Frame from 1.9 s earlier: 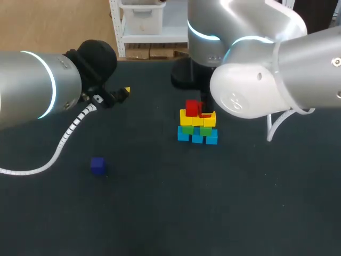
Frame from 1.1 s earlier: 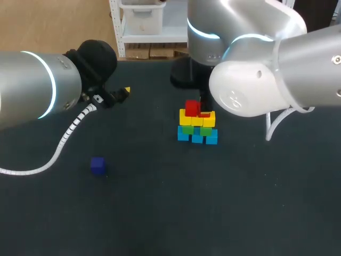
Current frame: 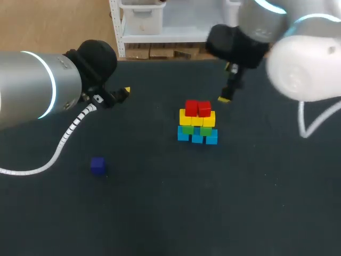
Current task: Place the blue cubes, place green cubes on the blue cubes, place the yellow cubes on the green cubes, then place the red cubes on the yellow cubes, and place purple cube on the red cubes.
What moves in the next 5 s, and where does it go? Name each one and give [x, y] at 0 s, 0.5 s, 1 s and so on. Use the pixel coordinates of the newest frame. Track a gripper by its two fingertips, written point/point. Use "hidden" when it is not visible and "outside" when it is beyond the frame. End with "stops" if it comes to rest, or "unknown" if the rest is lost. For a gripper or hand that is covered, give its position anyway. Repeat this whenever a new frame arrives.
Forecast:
robot's left gripper: [99, 62]/[124, 89] [99, 62]/[124, 89] [99, 62]/[124, 89] [99, 62]/[124, 89] [99, 62]/[124, 89] [103, 63]/[125, 94] [104, 95]/[114, 131] [95, 134]/[94, 166] [100, 147]/[95, 175] [103, 147]/[98, 174] [99, 147]/[97, 175]
robot's right gripper: [224, 99]/[230, 72] [255, 85]/[270, 64] [276, 83]/[296, 67] [282, 86]/[303, 70] stops

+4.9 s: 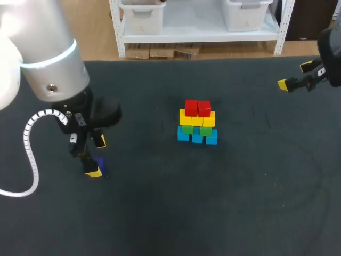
purple cube: [97, 166] [97, 166] [98, 166] [98, 166] [98, 166] [105, 159] [132, 122] [157, 96] [177, 89] [189, 93] [193, 97]
robot's left gripper: [101, 147]/[97, 174] [97, 157]/[94, 183] [100, 154]/[96, 181] [97, 155]/[94, 182] [96, 161]/[95, 174] [97, 156]/[97, 165] [128, 117]/[127, 125] [158, 82]/[157, 90] [177, 78]/[176, 85] [191, 89]/[190, 95] [193, 89]/[191, 96]

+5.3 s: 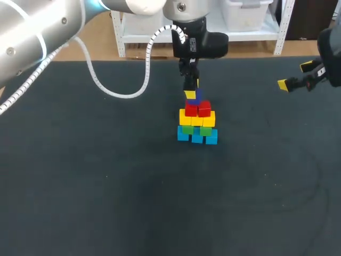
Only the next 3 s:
robot's left gripper: [194, 89]/[192, 96] [197, 91]/[195, 98] [198, 93]/[196, 100] [198, 94]/[196, 101] [197, 95]/[196, 101] [197, 93]/[195, 100] [198, 88]/[195, 104]

